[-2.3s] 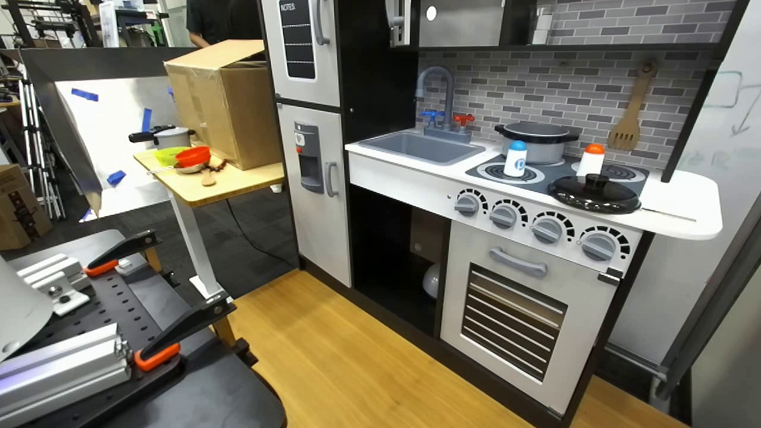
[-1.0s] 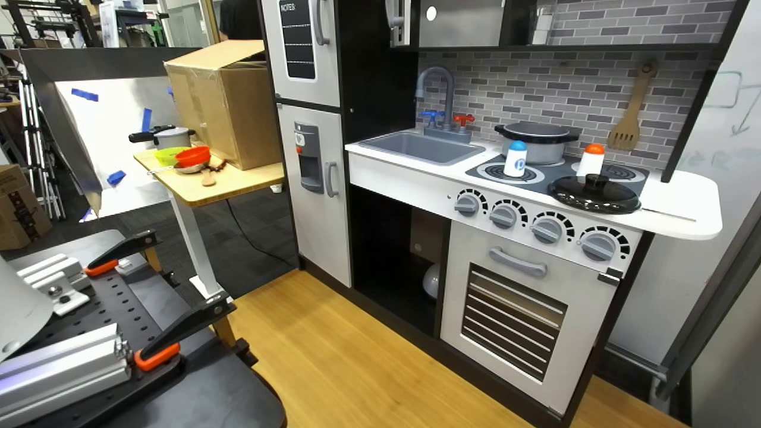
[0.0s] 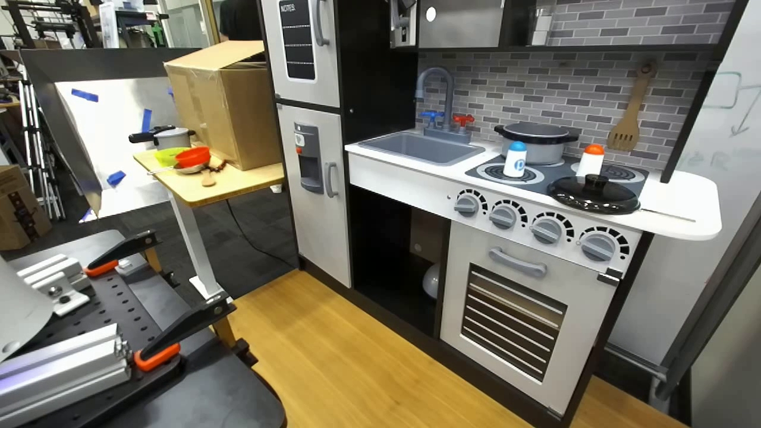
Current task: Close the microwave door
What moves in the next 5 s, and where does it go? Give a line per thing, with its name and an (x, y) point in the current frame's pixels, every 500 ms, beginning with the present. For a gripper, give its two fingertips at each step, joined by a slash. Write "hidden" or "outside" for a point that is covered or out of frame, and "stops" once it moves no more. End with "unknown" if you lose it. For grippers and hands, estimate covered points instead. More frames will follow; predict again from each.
gray toy microwave door: (403, 17) (404, 17) (404, 17) (404, 17) (404, 17) (404, 17) (405, 17) (410, 17) (424, 17) (439, 17) (446, 17)
robot gripper: (401, 15)/(408, 11) (402, 14)/(409, 10) (394, 12)/(402, 7) (384, 11)/(391, 7) (381, 12)/(388, 8) (386, 17)/(394, 13) (391, 19)/(400, 15) (404, 20)/(413, 15) (432, 20)/(441, 14) (460, 19)/(470, 13) (477, 19)/(485, 13)

